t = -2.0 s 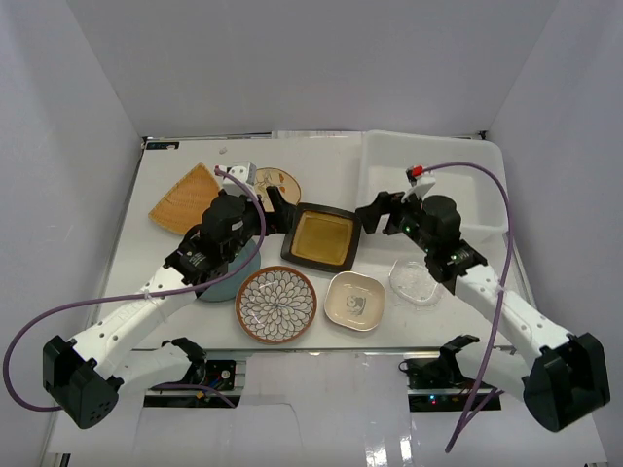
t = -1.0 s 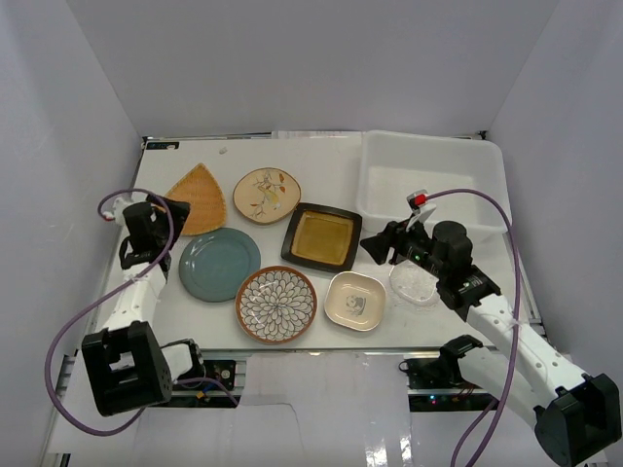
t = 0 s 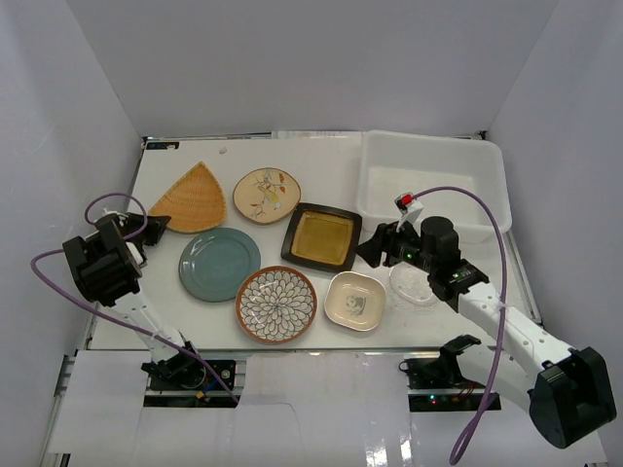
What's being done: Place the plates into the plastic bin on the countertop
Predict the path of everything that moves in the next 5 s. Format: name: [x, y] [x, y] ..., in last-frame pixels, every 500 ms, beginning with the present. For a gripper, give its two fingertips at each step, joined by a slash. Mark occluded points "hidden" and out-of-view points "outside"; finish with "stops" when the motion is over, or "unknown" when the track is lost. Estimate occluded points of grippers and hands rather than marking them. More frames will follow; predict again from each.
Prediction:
woven triangular plate: [193, 201] [199, 174] [270, 208] [292, 224] [353, 197] [406, 178] [404, 198] stops
robot's left gripper: [167, 218]/[168, 217] [170, 196]/[170, 195] [237, 214]/[237, 213] [269, 226]/[270, 226] [269, 220]/[278, 212] [272, 226]/[286, 217] [273, 228]/[292, 222] [283, 237]/[295, 233] [290, 245]/[296, 241] [294, 249]/[296, 248] [285, 233]/[286, 232]
robot's right gripper: [355, 248]/[370, 242] [313, 230]/[332, 220] [301, 201]/[322, 195] [317, 205]/[324, 204] [368, 176]/[369, 176] [445, 168]/[446, 169] [428, 179]/[446, 189] [419, 161]/[441, 169] [387, 187]/[405, 193] [369, 200]/[386, 203] [353, 210]/[371, 208]

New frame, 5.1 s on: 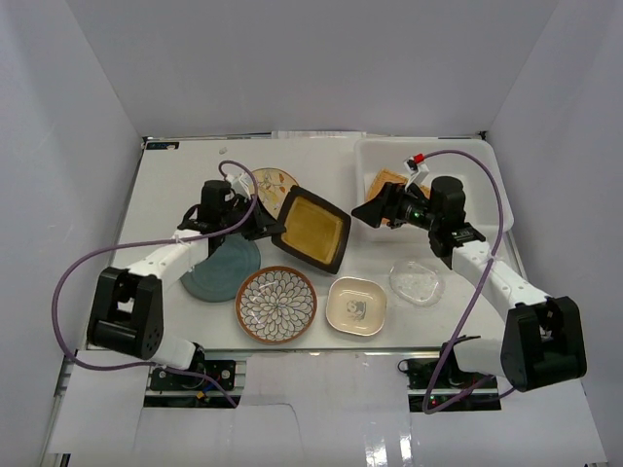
black and yellow square plate: [311, 229] [302, 214] [301, 212] [303, 221] [306, 231] [309, 224] [357, 183] [417, 176] [413, 194] [411, 195] [407, 195]
robot's left gripper: [283, 228]/[285, 228] [269, 199]/[271, 199] [273, 191]/[275, 190] [275, 207]/[277, 206] [277, 211]/[278, 210] [275, 202]/[278, 200] [253, 182]/[274, 176] [236, 183]/[260, 172] [223, 192]/[241, 179] [232, 202]/[244, 193] [242, 195]/[242, 195]
robot's right gripper: [353, 211]/[370, 208] [345, 215]/[361, 214] [328, 215]/[340, 215] [327, 216]/[344, 211] [321, 207]/[334, 198] [323, 220]/[323, 220] [397, 164]/[399, 165] [433, 188]/[434, 189] [425, 179]/[444, 192] [426, 173]/[448, 183] [378, 181]/[401, 183]

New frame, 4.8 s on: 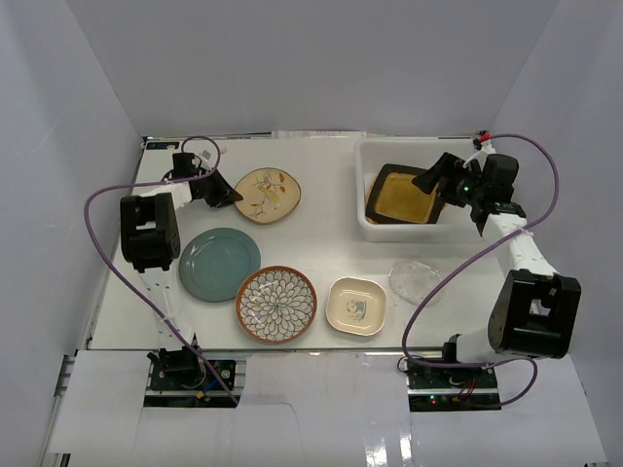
beige bird-painted plate: [267, 195] [269, 191] [298, 204] [315, 201] [387, 191] [413, 192] [408, 195] stops
brown-rimmed petal-pattern plate: [276, 304] [276, 304] [276, 304] [276, 304] [276, 304] [276, 304] [276, 304] [276, 304] [279, 311] [344, 225] [401, 176]
robot's left gripper: [240, 199]/[241, 198] [239, 198]/[239, 198] [272, 205]/[272, 205] [267, 207]/[279, 201] [271, 225]/[291, 231] [265, 230]/[287, 237] [251, 222]/[277, 226] [212, 213]/[244, 208] [201, 217]/[232, 206] [205, 217]/[236, 208] [217, 222]/[247, 213]
robot's right gripper: [413, 180]/[435, 189] [327, 196]/[347, 190] [314, 200]/[335, 196] [330, 192]/[331, 192] [449, 174]/[450, 175] [437, 184]/[457, 196] [368, 178]/[392, 175] [296, 275]/[312, 262] [296, 289]/[296, 288] [358, 197]/[358, 197] [446, 184]/[447, 184]

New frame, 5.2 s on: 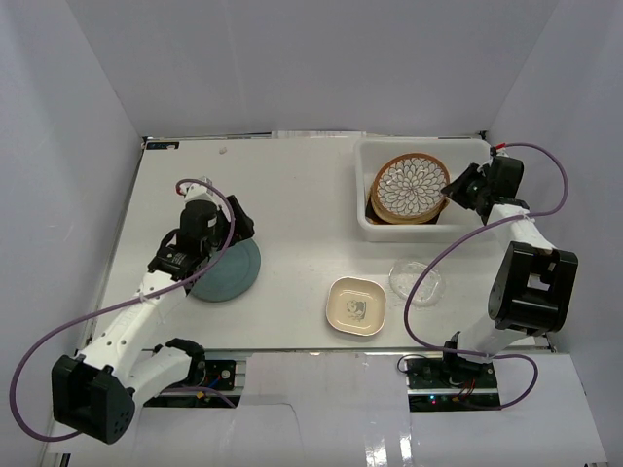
teal round plate: [220, 264] [220, 264] [223, 261] [233, 246] [244, 236] [275, 231] [292, 221] [382, 179] [417, 179] [410, 189] [407, 190]
cream square panda dish: [356, 306] [356, 306] [356, 306] [356, 306] [356, 306] [356, 306] [356, 306] [356, 306] [356, 306] [357, 300] [369, 272]
robot's left gripper: [221, 231]/[251, 221] [183, 281]/[205, 258] [201, 290]/[210, 266] [214, 275]/[215, 270] [218, 253]/[218, 253] [245, 241]/[245, 241] [255, 233]/[256, 227] [301, 240]/[312, 235] [330, 275]/[352, 275] [336, 285]/[337, 285] [336, 261]/[336, 261]
robot's right gripper: [443, 189]/[445, 191] [425, 180]/[444, 191] [404, 174]/[422, 178] [338, 202]/[354, 198] [299, 231]/[315, 225] [303, 213]/[320, 210] [318, 204]/[318, 204] [431, 161]/[432, 161] [442, 183]/[447, 187] [448, 175]/[470, 188] [440, 250]/[457, 265]

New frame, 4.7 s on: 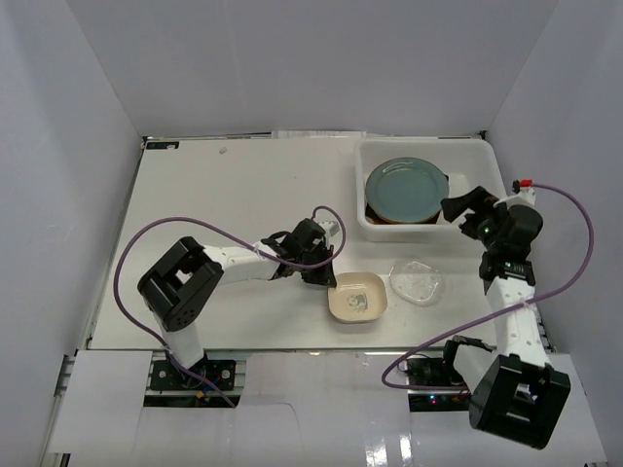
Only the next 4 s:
cream square panda dish: [357, 297] [376, 258] [395, 218] [409, 187] [403, 188] [401, 188] [401, 188] [399, 186] [397, 183]
clear glass plate: [416, 282] [411, 280] [406, 279] [399, 279] [396, 257] [403, 212] [408, 184] [405, 180] [398, 181]
robot's left gripper: [335, 284]/[335, 284] [348, 225]/[348, 225] [382, 180]/[382, 180] [379, 172]/[392, 174] [378, 154]/[407, 160] [332, 150]/[363, 159] [273, 217]/[305, 224] [268, 225]/[300, 232] [266, 223]/[298, 230]
robot's right gripper: [444, 200]/[466, 214] [440, 256]/[458, 273] [433, 272]/[440, 279] [424, 284]/[424, 284] [422, 262]/[422, 262] [431, 213]/[431, 213] [439, 183]/[439, 183] [417, 166]/[431, 173] [422, 164]/[449, 173]

